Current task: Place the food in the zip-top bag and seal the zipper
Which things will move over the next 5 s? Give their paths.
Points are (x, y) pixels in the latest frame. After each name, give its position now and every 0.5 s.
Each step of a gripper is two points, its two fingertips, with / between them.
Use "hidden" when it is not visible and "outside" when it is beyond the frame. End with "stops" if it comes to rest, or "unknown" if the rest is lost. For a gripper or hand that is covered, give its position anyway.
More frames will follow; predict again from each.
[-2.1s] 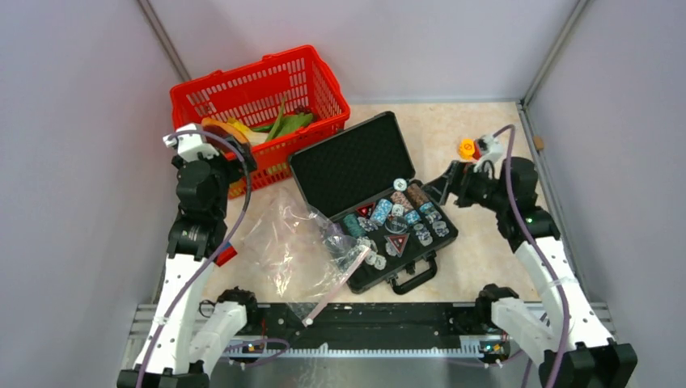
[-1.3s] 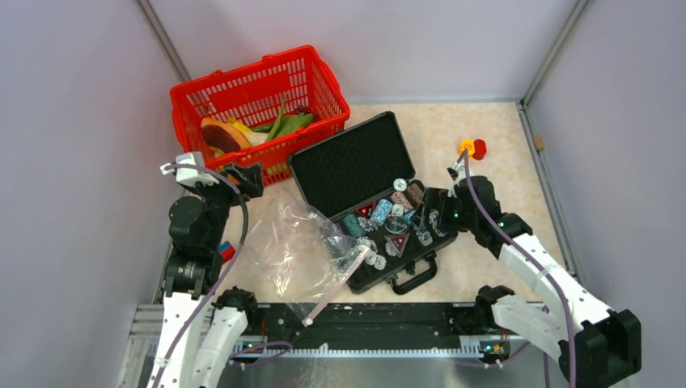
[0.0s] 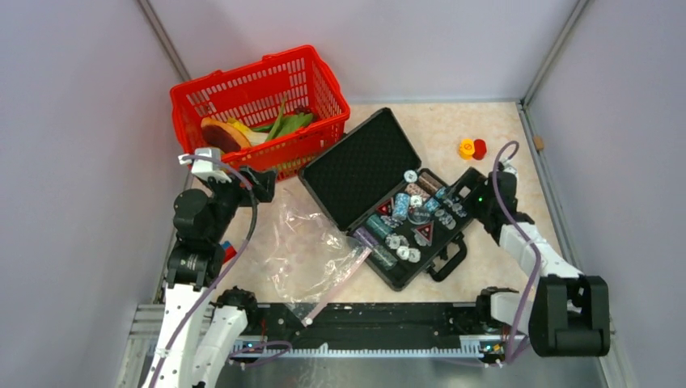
clear zip-top bag: (308, 257) (308, 258) (309, 258) (309, 258) (309, 258) (309, 258) (309, 258) (309, 258) (310, 259) (314, 262) (322, 260)
black poker chip case: (388, 197) (404, 194) (420, 192) (426, 189) (439, 175) (449, 165) (451, 163) (457, 159) stops
red plastic basket: (260, 119) (260, 119) (260, 119) (260, 119) (260, 119) (260, 119) (260, 119) (261, 120) (267, 127) (277, 136) (277, 136)
orange and brown toy meat slab: (225, 137) (225, 137) (225, 137) (225, 137) (225, 137) (225, 137) (225, 137) (226, 139) (234, 151) (247, 168) (247, 168)
green and white leafy vegetable: (281, 126) (281, 126) (281, 126) (281, 126) (281, 126) (281, 126) (281, 126) (281, 127) (287, 135) (296, 145) (296, 145)
small yellow and red toy: (473, 149) (473, 149) (473, 149) (473, 149) (478, 142) (481, 136) (483, 135) (489, 132) stops
robot's left gripper: (246, 170)/(275, 168) (255, 175)/(284, 177) (255, 176)/(284, 176) (248, 171)/(279, 171) (252, 169)/(283, 170) (250, 170)/(281, 172) (252, 127)/(284, 131) (251, 142)/(281, 148) (284, 162)/(307, 172) (295, 167)/(321, 177) (262, 147)/(295, 158)
robot's right gripper: (449, 191)/(471, 207) (491, 166)/(509, 186) (388, 226)/(406, 222) (376, 261)/(401, 259) (395, 206)/(418, 209) (398, 214)/(419, 211) (398, 217)/(419, 220) (400, 206)/(420, 209) (377, 235)/(396, 230) (358, 256)/(372, 249) (351, 246)/(351, 246)

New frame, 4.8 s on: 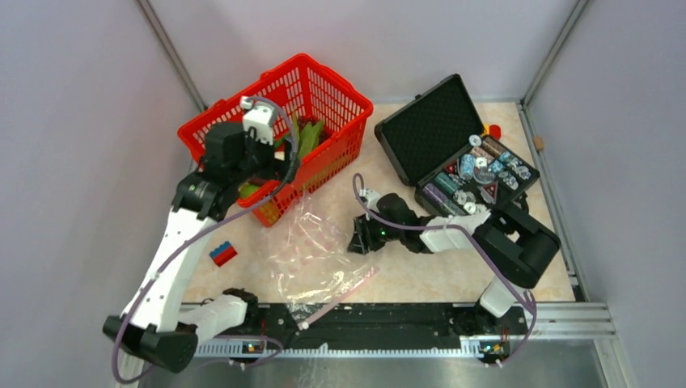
clear zip-top bag: (314, 262) (332, 257) (356, 245) (371, 238) (371, 238) (371, 238) (371, 238) (368, 229) (364, 222) (363, 212) (358, 212)
robot's left gripper: (268, 151)/(300, 161) (285, 160)/(313, 174) (323, 171)/(344, 191) (290, 166)/(319, 179) (244, 167)/(278, 167) (238, 172)/(273, 169) (236, 173)/(271, 169) (237, 174)/(272, 171) (247, 174)/(282, 173) (286, 200)/(313, 210) (311, 258)/(331, 257)
robot's right gripper: (349, 248)/(356, 244) (363, 246)/(363, 246) (407, 245)/(421, 250) (376, 257)/(386, 248) (363, 278)/(365, 267) (355, 288)/(355, 279) (353, 287)/(353, 280) (356, 279)/(356, 279) (352, 267)/(352, 267) (363, 236)/(363, 236) (355, 235)/(355, 235)

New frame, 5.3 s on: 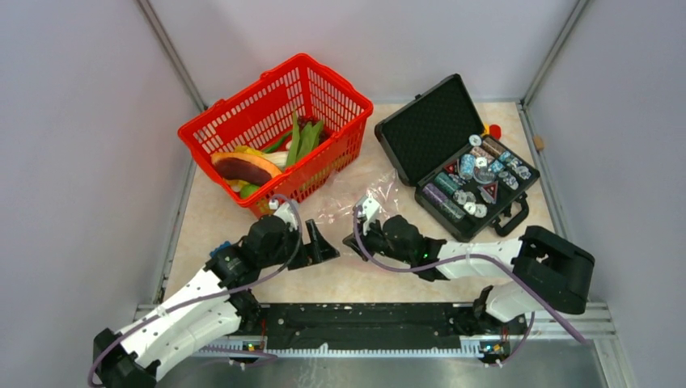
robot's left gripper: (318, 258)/(338, 253) (300, 249)/(322, 241) (291, 250)/(315, 242) (291, 249)/(315, 241) (291, 249)/(316, 242) (302, 247)/(325, 244) (315, 231)/(338, 232) (313, 235)/(336, 232) (320, 230)/(340, 226) (326, 230)/(330, 230) (348, 215)/(348, 215)
robot's right gripper: (343, 240)/(343, 240) (338, 254)/(344, 245) (349, 276)/(354, 254) (354, 262)/(358, 250) (356, 255)/(360, 245) (351, 238)/(351, 238) (353, 230)/(353, 230) (352, 227)/(352, 227) (349, 227)/(349, 227) (350, 226)/(350, 226) (357, 230)/(361, 228)

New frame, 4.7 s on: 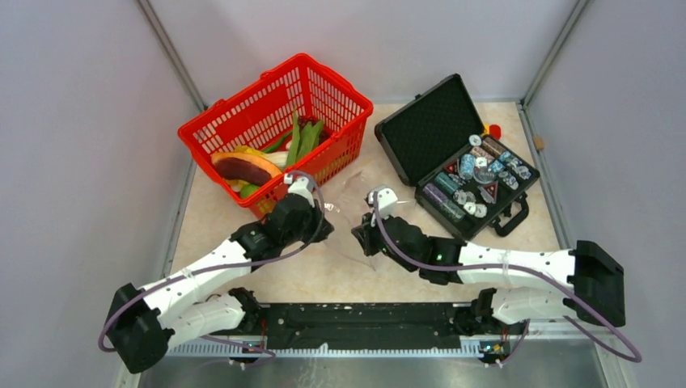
clear zip-top bag: (361, 211) (370, 214) (377, 218) (400, 219) (393, 227) (386, 218) (382, 212) (380, 210) (378, 211) stops
robot's left gripper: (333, 227)/(333, 227) (354, 209)/(354, 209) (359, 207)/(359, 207) (392, 202)/(392, 202) (363, 213)/(363, 213) (341, 206)/(351, 208) (324, 191)/(350, 201) (251, 139)/(287, 138) (250, 127)/(276, 136) (257, 140)/(273, 159) (268, 148)/(276, 168)
robot's right gripper: (353, 229)/(353, 229) (357, 223)/(368, 218) (364, 208)/(364, 208) (401, 201)/(401, 201) (392, 209)/(392, 209) (380, 202)/(380, 202) (375, 194)/(375, 194) (369, 194)/(369, 194) (364, 197)/(364, 197) (362, 199)/(362, 199) (358, 200)/(358, 200)

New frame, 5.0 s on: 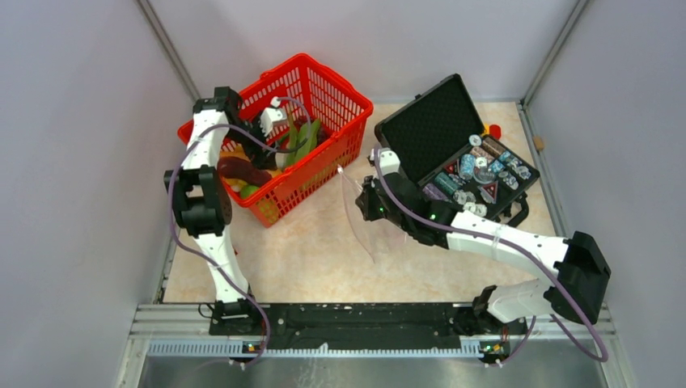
clear zip-top bag: (374, 212) (374, 211) (374, 210) (374, 209) (374, 209) (374, 208) (376, 208) (377, 206) (379, 203) (384, 198) (384, 196)
orange and brown toy meat slab: (247, 169) (247, 169) (247, 169) (247, 170) (246, 171) (245, 169) (251, 154) (266, 130) (294, 148) (320, 211) (330, 224)
robot's left gripper: (268, 148)/(277, 169) (260, 139)/(284, 141) (258, 175)/(275, 153) (253, 177)/(269, 152) (255, 179)/(274, 160) (261, 172)/(262, 171) (258, 159)/(259, 158) (277, 144)/(278, 145) (296, 164)/(297, 165) (314, 223)/(314, 223) (323, 234)/(323, 234)
robot's right gripper: (358, 200)/(358, 200) (356, 201)/(356, 201) (357, 196)/(357, 196) (357, 194)/(357, 194) (357, 194)/(357, 194) (358, 192)/(358, 192) (361, 192)/(361, 192) (362, 192)/(362, 192) (363, 189)/(363, 189) (368, 183)/(368, 183) (367, 180)/(367, 180)

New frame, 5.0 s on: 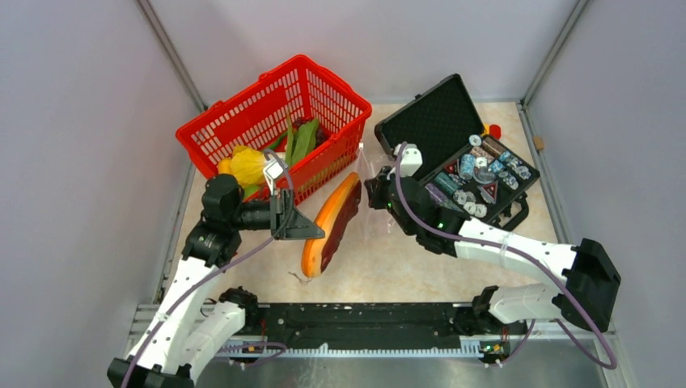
clear zip-top bag: (384, 196) (377, 197) (363, 207) (362, 204) (363, 204) (364, 205) (365, 206) (372, 222) (373, 229) (370, 225) (366, 220)
orange and brown toy meat slab: (331, 225) (333, 219) (334, 213) (336, 207) (344, 207) (354, 208) (363, 209) (366, 221) (367, 226) (364, 221) (361, 215)
robot's left gripper: (325, 233)/(325, 233) (329, 223)/(330, 223) (333, 218)/(333, 217) (335, 204)/(336, 204) (329, 201)/(332, 199) (324, 181)/(339, 184) (312, 203)/(332, 207) (323, 209)/(334, 214) (326, 214)/(335, 218) (331, 218)/(331, 218) (345, 195)/(345, 195)
robot's right gripper: (367, 180)/(367, 180) (364, 185)/(364, 185) (348, 201)/(348, 201) (345, 209)/(345, 209) (340, 205)/(340, 205) (351, 196)/(351, 196) (368, 189)/(368, 189) (366, 190)/(366, 190) (364, 191)/(364, 191) (363, 191)/(363, 191) (369, 187)/(369, 187)

